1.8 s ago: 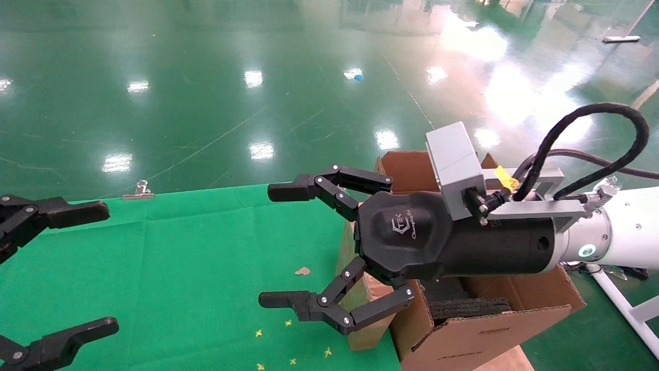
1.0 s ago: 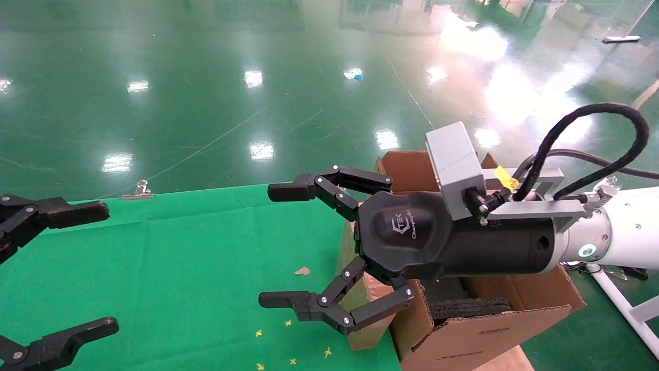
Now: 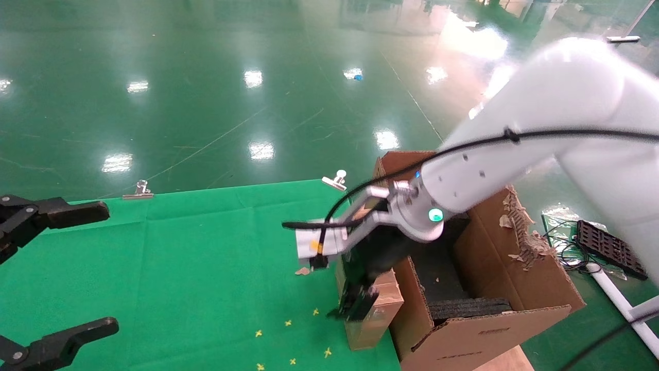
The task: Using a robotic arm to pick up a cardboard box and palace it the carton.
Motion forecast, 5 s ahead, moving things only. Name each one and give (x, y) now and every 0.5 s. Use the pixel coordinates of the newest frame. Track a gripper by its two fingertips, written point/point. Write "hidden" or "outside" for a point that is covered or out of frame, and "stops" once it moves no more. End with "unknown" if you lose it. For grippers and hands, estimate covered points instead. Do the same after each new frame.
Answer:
small taped cardboard box: (368, 280) (368, 280) (368, 280) (368, 280) (368, 280) (370, 280) (372, 279) (367, 268) (390, 186) (472, 123) (517, 199)
robot's left gripper: outside/(24, 261) outside/(24, 261) outside/(24, 261) outside/(24, 261) outside/(24, 261) outside/(24, 261) outside/(25, 262) (41, 358)/(37, 269) (55, 327)/(52, 287) (57, 311)/(57, 301) (57, 310)/(57, 302)
robot's right gripper: (323, 321)/(314, 270) (367, 278)/(357, 231) (388, 293)/(377, 246) (378, 280)/(390, 239) (362, 271)/(394, 250) (360, 276)/(392, 257) (362, 280)/(389, 262) (366, 278)/(381, 267) (371, 182)/(378, 177) (472, 130)/(479, 127) (512, 199)/(520, 197)

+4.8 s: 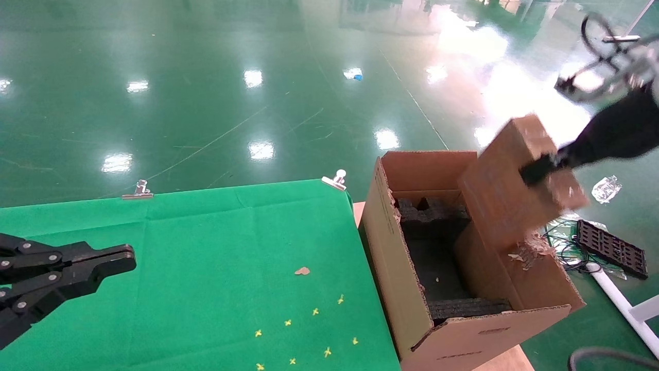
small taped cardboard box: (520, 183) (513, 222) (505, 248) (498, 256) (489, 263) (476, 272) (471, 275) stops
robot's left gripper: (57, 309)/(57, 303) (57, 315)/(56, 297) (50, 341)/(46, 278) (35, 368)/(31, 265) outside/(24, 261) stops
robot's right gripper: (505, 173)/(513, 171) (517, 223)/(525, 222) (506, 246)/(514, 244) (494, 265)/(500, 263) (492, 267)/(498, 265) (491, 266)/(506, 262) (481, 235)/(508, 227) (478, 145)/(512, 133) (456, 138)/(487, 124) (369, 180)/(391, 161) (308, 214)/(325, 185)

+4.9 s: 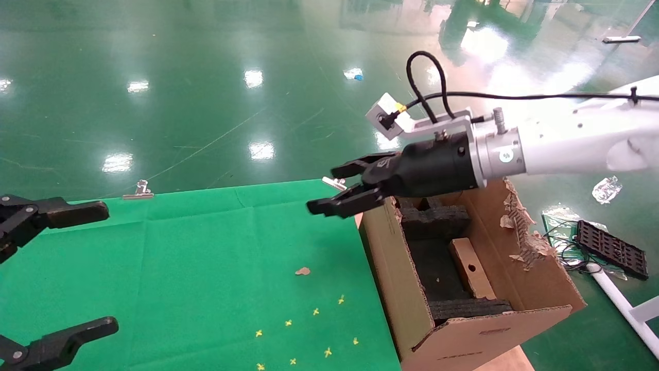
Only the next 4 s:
robot's right gripper: (318, 208)/(336, 181) (281, 239)/(293, 195) (273, 288)/(278, 212) (276, 309)/(278, 221) (275, 303)/(278, 218) stops

